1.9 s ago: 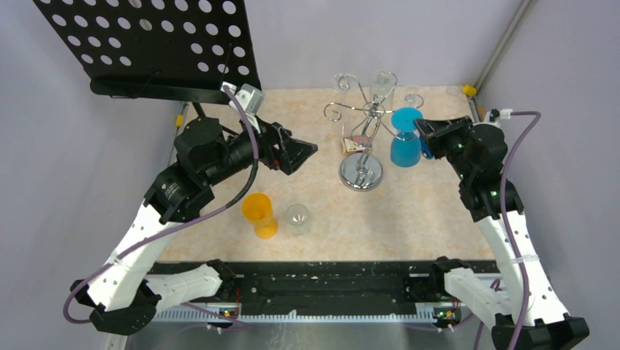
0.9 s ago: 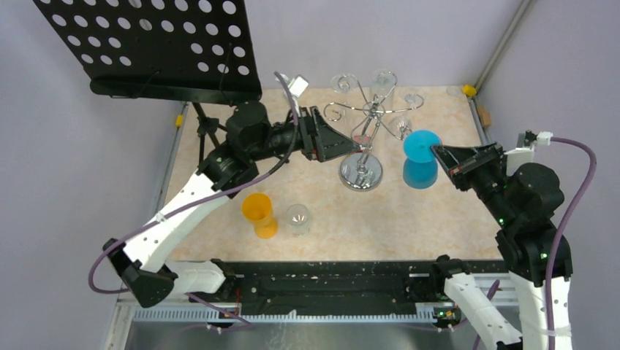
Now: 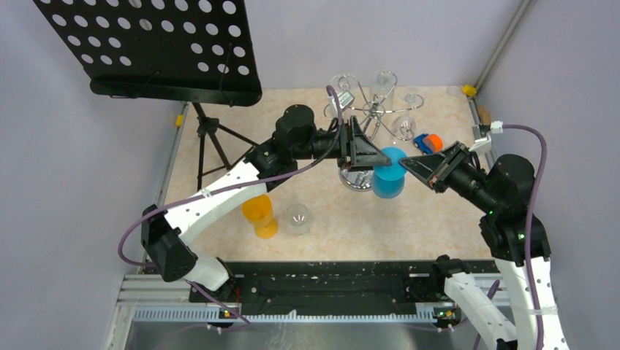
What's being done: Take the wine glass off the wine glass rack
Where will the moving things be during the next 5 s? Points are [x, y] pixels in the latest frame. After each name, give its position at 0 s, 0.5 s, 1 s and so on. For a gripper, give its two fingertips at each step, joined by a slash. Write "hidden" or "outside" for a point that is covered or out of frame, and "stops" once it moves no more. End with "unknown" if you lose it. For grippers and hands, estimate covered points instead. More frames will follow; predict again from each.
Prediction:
blue wine glass: [389, 173] [389, 169] [397, 148] [402, 131] [405, 129] [409, 129] [412, 132] [403, 140] [377, 161] [365, 176] [344, 196]
robot's left gripper: [387, 165]/[391, 161] [390, 163]/[390, 163] [389, 138]/[389, 138] [378, 115]/[378, 115] [374, 112]/[374, 112] [370, 106]/[369, 105] [365, 116]/[359, 103] [324, 127]/[339, 129] [283, 118]/[308, 121] [275, 115]/[302, 117] [276, 117]/[303, 119]
robot's right gripper: [401, 159]/[401, 159] [401, 153]/[405, 160] [436, 154]/[438, 166] [436, 144]/[431, 151] [435, 141]/[429, 140] [439, 140]/[439, 140] [434, 141]/[434, 141] [423, 141]/[423, 141] [394, 157]/[394, 157] [379, 169]/[379, 169] [344, 193]/[344, 193]

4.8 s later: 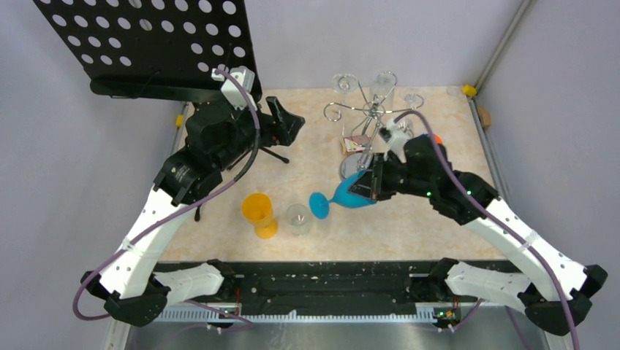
blue wine glass: [347, 195] [339, 198] [336, 206] [336, 208] [336, 213] [336, 218] stops
robot's left gripper: [276, 116]/[303, 118] [275, 118]/[302, 120] [244, 117]/[274, 116] [239, 118]/[269, 116] [247, 117]/[276, 118] [248, 117]/[277, 118] [250, 116]/[279, 118] [256, 117]/[284, 120] [274, 124]/[299, 132] [276, 126]/[301, 135] [278, 129]/[303, 138]
robot's right gripper: [349, 189]/[349, 189] [329, 197]/[329, 197] [328, 207]/[328, 207] [329, 208]/[329, 208] [328, 214]/[328, 214] [321, 217]/[332, 212] [330, 180]/[341, 177] [358, 97]/[382, 98] [420, 87]/[434, 96] [419, 95]/[431, 104] [418, 91]/[423, 95]

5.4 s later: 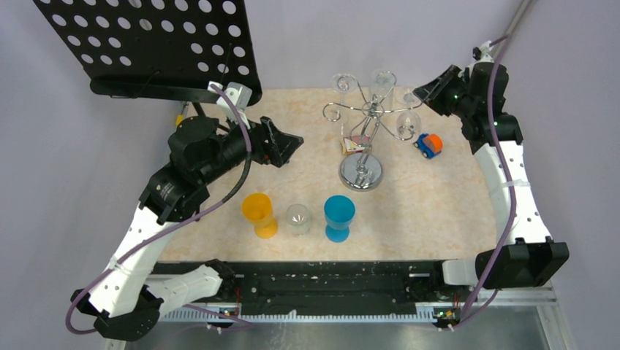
clear wine glass: [410, 117] [416, 118] [424, 114] [413, 119] [406, 112] [416, 97] [440, 104] [433, 148] [409, 171] [403, 175] [398, 173]
robot's left gripper: [279, 129]/[303, 138] [278, 129]/[302, 137] [277, 128]/[301, 137] [277, 129]/[301, 137] [277, 129]/[301, 137] [277, 129]/[301, 138] [289, 125]/[310, 139] [346, 132]/[358, 156] [398, 160]/[400, 192] [416, 165]/[417, 179] [417, 176]/[417, 176]
robot's right gripper: [415, 91]/[417, 93] [414, 90]/[414, 90] [424, 89]/[424, 89] [415, 96]/[415, 96] [408, 89]/[408, 89] [417, 77]/[417, 77] [444, 82]/[444, 82] [439, 121]/[439, 121] [421, 149]/[421, 149] [417, 153]/[417, 153] [419, 140]/[419, 154]

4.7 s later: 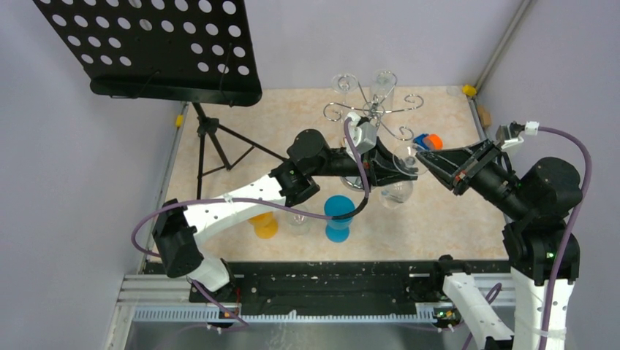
clear wine glass: [400, 177] [394, 155] [385, 119] [389, 103] [396, 105] [402, 111] [404, 118] [410, 119] [422, 101] [459, 114] [469, 156]
robot's left gripper: [418, 174]/[417, 174] [418, 164]/[418, 165] [390, 90]/[391, 90] [389, 69]/[389, 70] [395, 72]/[395, 72] [398, 87]/[398, 88] [398, 106]/[397, 107] [406, 106]/[401, 133] [401, 116]/[396, 159] [354, 121]/[374, 148] [325, 121]/[354, 139]
robot's right gripper: [417, 151]/[417, 151] [428, 141]/[428, 155] [431, 143]/[429, 154] [437, 134]/[425, 133] [438, 136]/[432, 134] [449, 138]/[438, 135] [448, 133]/[441, 132] [450, 133]/[450, 133] [455, 117]/[455, 117] [481, 125]/[481, 125] [472, 168]/[472, 168]

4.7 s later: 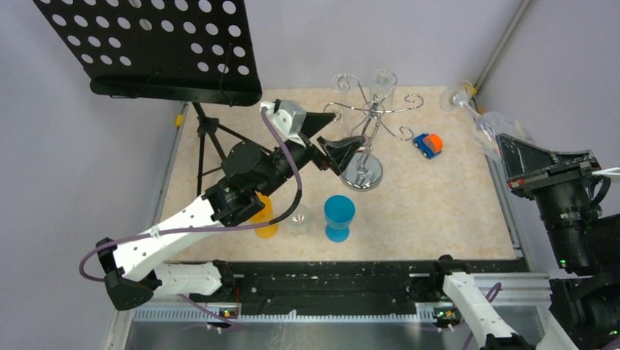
clear wine glass: [490, 127] [449, 183] [416, 219] [407, 220] [394, 220] [383, 216] [378, 214] [375, 214] stops
robot's left gripper: [338, 115]/[364, 137] [323, 121]/[352, 139] [318, 123]/[348, 138] [320, 123]/[350, 137] [317, 117]/[347, 129] [313, 114]/[343, 126] [309, 112]/[340, 123] [305, 110]/[335, 121] [302, 109]/[332, 118] [310, 100]/[326, 97] [322, 100]/[335, 98]
robot's right gripper: [501, 132]/[501, 132] [454, 181]/[454, 181] [421, 208]/[421, 208] [410, 209]/[410, 209] [396, 210]/[396, 210] [384, 205]/[384, 205] [377, 205]/[377, 205] [373, 206]/[376, 206] [367, 200]/[373, 200] [371, 183]/[377, 184] [379, 177]/[386, 178]

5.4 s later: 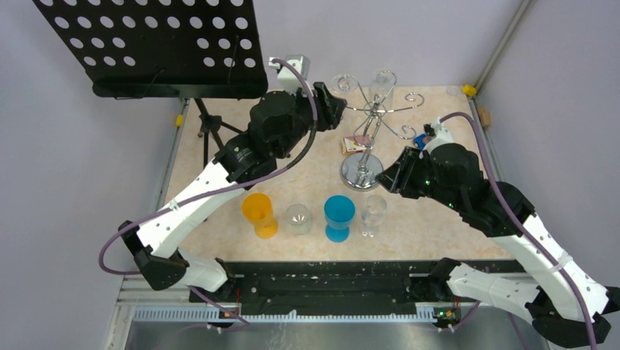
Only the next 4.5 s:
clear wine glass: [345, 93] [345, 93] [345, 93] [345, 93] [345, 92] [345, 92] [347, 90] [351, 85] [357, 86] [354, 96]
robot's left gripper: [329, 99]/[344, 100] [343, 84]/[365, 86] [326, 87]/[349, 88] [328, 81]/[347, 78] [334, 85]/[347, 83] [343, 80]/[344, 79] [343, 78]/[344, 77] [349, 70]/[349, 70] [356, 75]/[356, 75] [355, 86]/[356, 85]

